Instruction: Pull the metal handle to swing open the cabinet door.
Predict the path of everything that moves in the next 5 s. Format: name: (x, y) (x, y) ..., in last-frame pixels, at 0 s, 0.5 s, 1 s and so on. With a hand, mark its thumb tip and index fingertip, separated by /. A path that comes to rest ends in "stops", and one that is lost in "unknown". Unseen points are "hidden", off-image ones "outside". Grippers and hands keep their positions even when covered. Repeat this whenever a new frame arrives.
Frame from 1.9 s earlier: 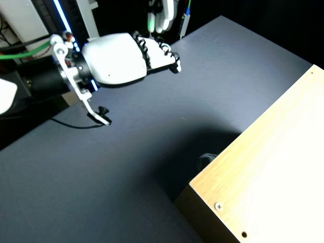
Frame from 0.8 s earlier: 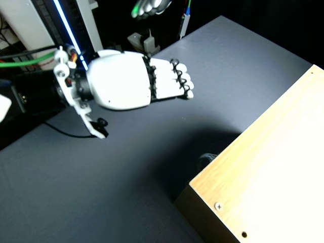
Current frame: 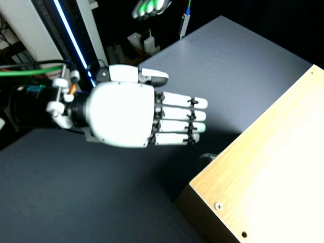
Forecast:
left robot hand: (168, 77)/(207, 104) (172, 75)/(209, 105) (175, 91)/(206, 127) (169, 102)/(195, 140) (165, 122)/(187, 159) (163, 134)/(184, 171) (168, 136)/(188, 171) (175, 134)/(195, 167) (179, 136)/(198, 168) (183, 137)/(202, 170) (186, 137)/(203, 169)

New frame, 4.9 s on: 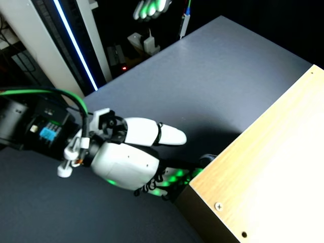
red-brown cabinet door: (226, 146) (224, 140) (222, 133) (219, 127) (219, 127) (219, 127) (219, 127) (219, 127) (217, 124) (216, 121) (214, 116)
left robot hand: (186, 139)/(205, 171) (183, 130)/(199, 162) (178, 120)/(192, 152) (168, 109)/(181, 140) (155, 108)/(172, 139) (143, 113)/(164, 146) (133, 134)/(156, 170) (145, 137)/(172, 174) (155, 129)/(184, 166) (154, 120)/(186, 156) (151, 110)/(183, 144)

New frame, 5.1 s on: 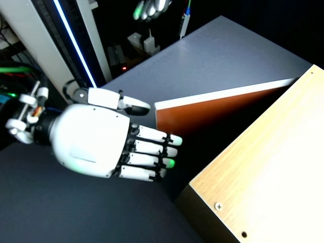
red-brown cabinet door: (214, 114) (214, 109) (213, 103) (214, 97) (215, 93) (218, 88) (220, 85) (222, 82) (226, 79) (230, 76) (234, 74)
left robot hand: (150, 107)/(182, 141) (148, 97)/(180, 128) (145, 86)/(178, 113) (141, 74)/(174, 96) (140, 64)/(173, 84) (143, 53)/(175, 72) (148, 52)/(179, 69) (155, 48)/(186, 62) (159, 44)/(189, 53) (164, 40)/(191, 46) (169, 40)/(195, 46)

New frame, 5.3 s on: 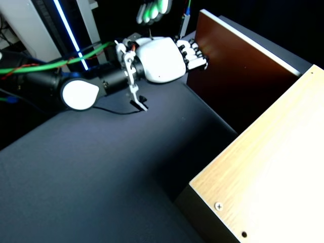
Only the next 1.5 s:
left robot hand: (172, 41)/(197, 46) (173, 45)/(201, 53) (174, 59)/(208, 71) (174, 68)/(208, 82)

